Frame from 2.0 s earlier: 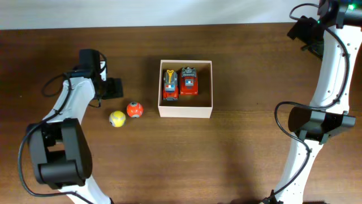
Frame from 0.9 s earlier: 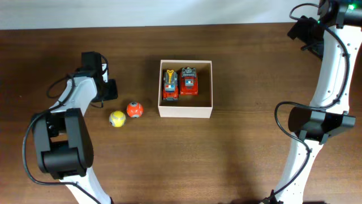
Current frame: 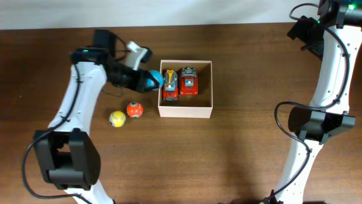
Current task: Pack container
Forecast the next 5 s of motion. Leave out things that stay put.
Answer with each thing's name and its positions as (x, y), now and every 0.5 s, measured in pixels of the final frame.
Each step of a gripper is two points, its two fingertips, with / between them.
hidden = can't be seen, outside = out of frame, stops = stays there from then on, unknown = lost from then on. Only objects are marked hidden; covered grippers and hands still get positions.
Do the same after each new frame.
blue ball: (154, 80) (169, 91) (171, 98) (171, 101) stops
red-orange ball: (135, 110) (135, 110) (135, 110) (135, 110) (135, 110) (135, 110) (135, 110) (135, 110) (135, 110) (136, 108) (147, 88)
robot's left gripper: (153, 83)/(159, 85) (168, 94)/(175, 99) (158, 87)/(177, 102) (130, 79)/(155, 85) (113, 97)/(139, 98) (115, 103)/(141, 103) (119, 109)/(144, 108) (126, 113)/(150, 113) (128, 112)/(148, 112) (133, 111)/(142, 111) (137, 79)/(146, 79)

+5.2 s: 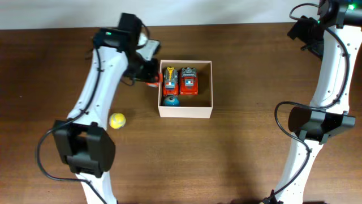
red-orange ball: (153, 79) (170, 90) (184, 100) (191, 103) (187, 102) (184, 101) stops
yellow ball: (117, 121) (117, 121) (117, 121) (117, 121) hidden hidden (117, 121) (117, 121) (118, 120) (120, 119) (124, 116)
robot's left gripper: (154, 79)/(162, 80) (179, 87)/(186, 92) (174, 94)/(189, 104) (174, 87)/(192, 98) (159, 79)/(180, 87) (118, 82)/(142, 84) (104, 109)/(132, 109) (110, 122)/(137, 121) (110, 119)/(136, 120) (113, 124)/(130, 125) (122, 120)/(132, 120)

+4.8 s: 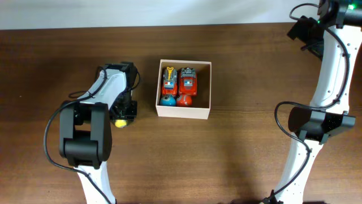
blue ball: (167, 102) (167, 102) (167, 102) (170, 102) (177, 104) (179, 104) stops
red-orange ball: (184, 101) (184, 101) (184, 101) (188, 101) (196, 104) stops
yellow ball: (120, 120) (143, 104) (173, 83) (167, 96) stops
robot's left gripper: (117, 124)/(128, 125) (136, 89)/(146, 89) (170, 85)/(179, 89) (166, 83)/(187, 96) (168, 84)/(184, 93) (172, 90)/(176, 93) (168, 93)/(173, 96) (168, 97)/(172, 99) (167, 98)/(171, 100) (166, 81)/(172, 85) (153, 66)/(169, 72)

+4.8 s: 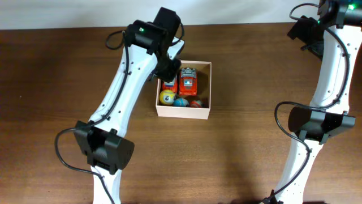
robot's left gripper: (160, 72)/(170, 76) (133, 53)/(159, 58) (102, 51)/(134, 52) (102, 51)/(134, 52) (100, 56)/(132, 57) (54, 27)/(98, 23) (75, 60)/(114, 63) (85, 110)/(120, 112) (94, 122)/(126, 125) (99, 127)/(130, 132) (99, 127)/(130, 132)

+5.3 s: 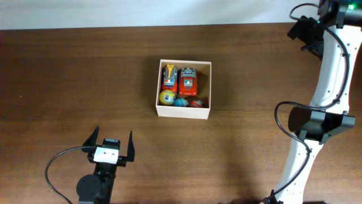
robot's right gripper: (294, 38)/(319, 56) (294, 38)/(319, 56) (292, 39)/(318, 54) (260, 18)/(295, 27) (269, 24)/(305, 36) (276, 77)/(304, 89) (264, 113)/(289, 118) (253, 124)/(279, 125) (248, 127)/(277, 122) stops

